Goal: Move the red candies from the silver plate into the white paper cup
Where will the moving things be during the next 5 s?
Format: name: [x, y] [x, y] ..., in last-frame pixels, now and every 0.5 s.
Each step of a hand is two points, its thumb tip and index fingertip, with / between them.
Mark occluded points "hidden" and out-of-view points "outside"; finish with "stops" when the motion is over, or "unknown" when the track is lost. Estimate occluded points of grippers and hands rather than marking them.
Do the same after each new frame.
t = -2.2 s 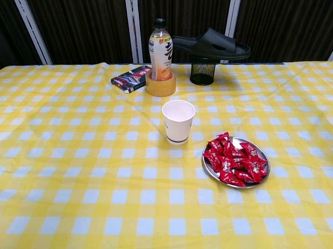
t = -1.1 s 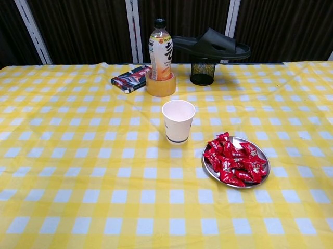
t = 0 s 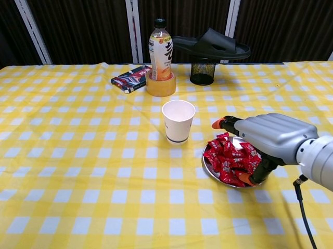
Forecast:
red candy: [216, 146] [216, 146] [215, 150] [218, 155] [226, 164] [223, 163] [221, 163] [218, 154] [209, 132] [183, 89] [170, 91]
red candy: [212, 160] [212, 160] [212, 160] [212, 160] [211, 161] [209, 160] [197, 170] [190, 177] stops
red candy: [243, 176] [243, 176] [242, 175] [243, 174] [248, 174] [252, 177] [254, 187] [255, 194] stops
red candy: [239, 163] [239, 163] [239, 164] [241, 164] [246, 164] [244, 165] [248, 167] [251, 169] stops
red candy: [226, 165] [226, 165] [226, 165] [225, 165] [222, 167] [217, 164] [212, 161] [209, 160] stops
red candy: [232, 179] [232, 179] [229, 178] [228, 177] [224, 175] [220, 173] [219, 174] [223, 175] [230, 176] stops
red candy: [223, 139] [223, 140] [225, 146] [229, 151] [235, 154] [233, 154] [233, 155] [231, 156] stops
red candy: [228, 149] [228, 149] [229, 151] [232, 154] [238, 158] [239, 159] stops
five-fingered robot hand: [239, 176]/[213, 127] [241, 181]/[216, 134] [239, 182]/[216, 142] [237, 180]/[219, 148] [234, 173]/[226, 158] [230, 170]/[223, 160] [225, 168]/[218, 160] [221, 158]/[214, 152] [213, 137]/[206, 130] [186, 93]/[180, 87] [173, 94]/[168, 90]

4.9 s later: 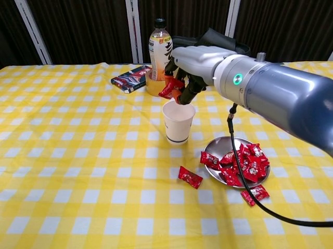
red candy: [171, 88] [170, 95] [170, 97] [175, 100] [171, 108] hidden hidden hidden hidden hidden hidden
five-fingered robot hand: [174, 92]/[169, 87] [172, 98]/[167, 94] [172, 100]/[167, 96] [178, 103]/[173, 99] [175, 103]/[170, 102] [174, 101]/[166, 96] [173, 120]/[157, 105] [185, 152]/[165, 137] [190, 173]/[171, 155] [193, 187]/[178, 167] [190, 181]/[183, 169]

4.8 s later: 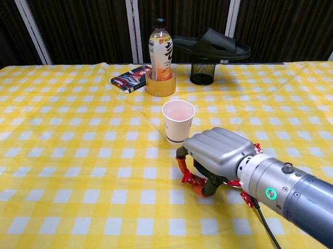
red candy: [194, 180] [187, 165] [181, 115] [180, 98] hidden [181, 121] stops
five-fingered robot hand: [194, 187]/[186, 173] [184, 172]/[179, 162] [177, 123]/[174, 115] [177, 104]/[175, 97] [173, 102]/[168, 95] [176, 108]/[164, 90] [211, 157]/[184, 134] [238, 188]/[206, 163] [253, 195]/[221, 173] [261, 203]/[228, 181] [260, 207]/[222, 181]

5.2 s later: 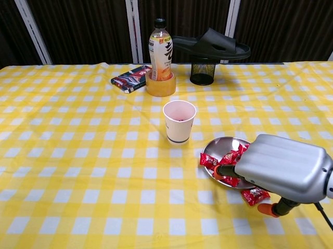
silver plate: [236, 163] [237, 162] [239, 159] [244, 158] stops
red candy: [255, 195] [255, 195] [255, 195] [255, 195] [255, 195] [255, 195] [256, 195] [261, 195] [255, 180] [225, 123] [194, 106]
red candy: [209, 161] [210, 161] [212, 159] [216, 154] stops
red candy: [227, 178] [227, 177] [227, 174] [230, 170] stops
red candy: [229, 158] [230, 157] [232, 155] [236, 153] stops
five-fingered robot hand: [258, 207]/[218, 179] [262, 212]/[220, 183] [266, 210]/[224, 180] [265, 205]/[225, 176] [264, 209]/[227, 181] [265, 209]/[237, 187] [267, 207]/[246, 190] [264, 202]/[254, 192] [258, 186]/[249, 177] [227, 129]/[219, 120] [194, 110]/[188, 103]

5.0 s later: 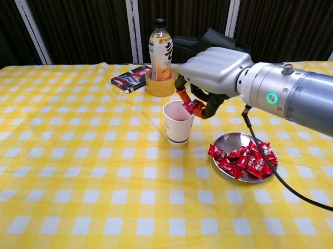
red candy: [194, 106] [173, 105] hidden hidden hidden hidden hidden hidden hidden hidden hidden
red candy: [259, 165] [259, 165] [259, 165] [259, 165] [259, 165] [259, 165] [259, 165] [258, 165] [257, 165] [251, 154] [238, 125]
five-fingered robot hand: [194, 110]/[188, 103] [173, 109]/[168, 101] [180, 108]/[167, 94] [212, 128]/[188, 103] [253, 156]/[222, 122] [265, 166]/[234, 131] [272, 170]/[252, 148] [270, 171]/[254, 151] [265, 170]/[253, 155] [257, 155]/[251, 147] [245, 124]/[242, 118]

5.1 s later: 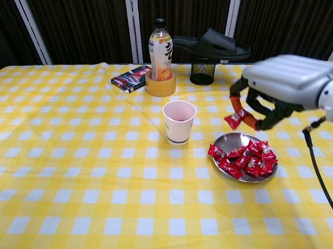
red candy: [236, 119] [203, 99] [188, 109] [184, 118] stops
five-fingered robot hand: [243, 118]/[240, 113] [209, 99]/[206, 93] [194, 105]/[189, 99] [190, 107]/[180, 98] [208, 117]/[192, 101] [235, 146]/[213, 120] [243, 160]/[221, 131] [247, 169]/[229, 140] [248, 169]/[233, 144] [246, 168]/[236, 149] [244, 167]/[238, 155]

